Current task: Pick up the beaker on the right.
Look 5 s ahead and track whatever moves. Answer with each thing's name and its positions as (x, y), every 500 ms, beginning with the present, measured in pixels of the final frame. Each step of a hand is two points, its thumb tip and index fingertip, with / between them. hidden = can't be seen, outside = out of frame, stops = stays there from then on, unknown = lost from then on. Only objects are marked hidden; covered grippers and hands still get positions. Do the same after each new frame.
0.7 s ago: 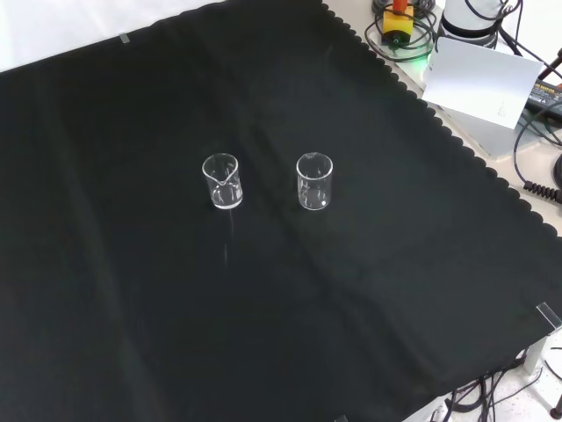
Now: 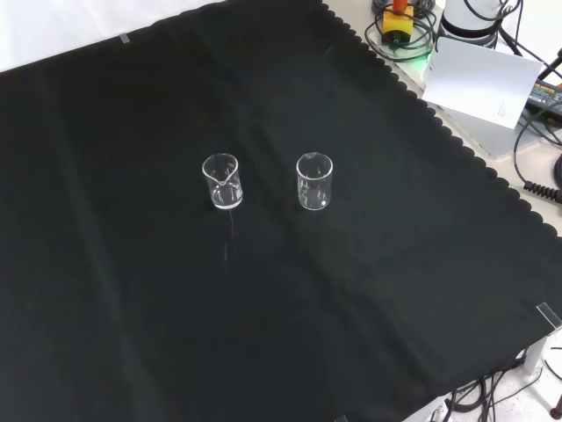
white and black robot hand: outside outside outside outside outside outside (245, 79)/(184, 69) (245, 109)/(182, 105) (239, 126)/(176, 125) (242, 141)/(178, 143) (244, 152)/(179, 156)

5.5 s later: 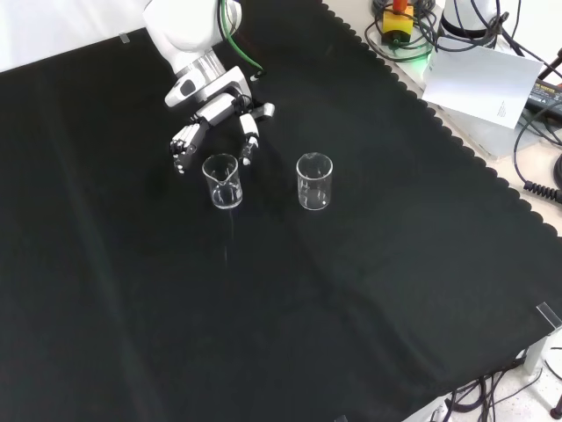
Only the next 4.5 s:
clear glass beaker: (223, 181) (223, 181) (223, 181) (223, 181) (223, 181) (223, 181) (224, 181) (227, 179) (223, 161) (230, 140)
white and black robot hand: (246, 163)/(180, 168) (248, 168)/(185, 175) (248, 173)/(188, 181) (247, 177)/(188, 184) (246, 180)/(190, 186) (246, 183)/(193, 190) (247, 185)/(199, 194) (252, 184)/(207, 191) (251, 168)/(202, 172) (259, 146)/(211, 150)

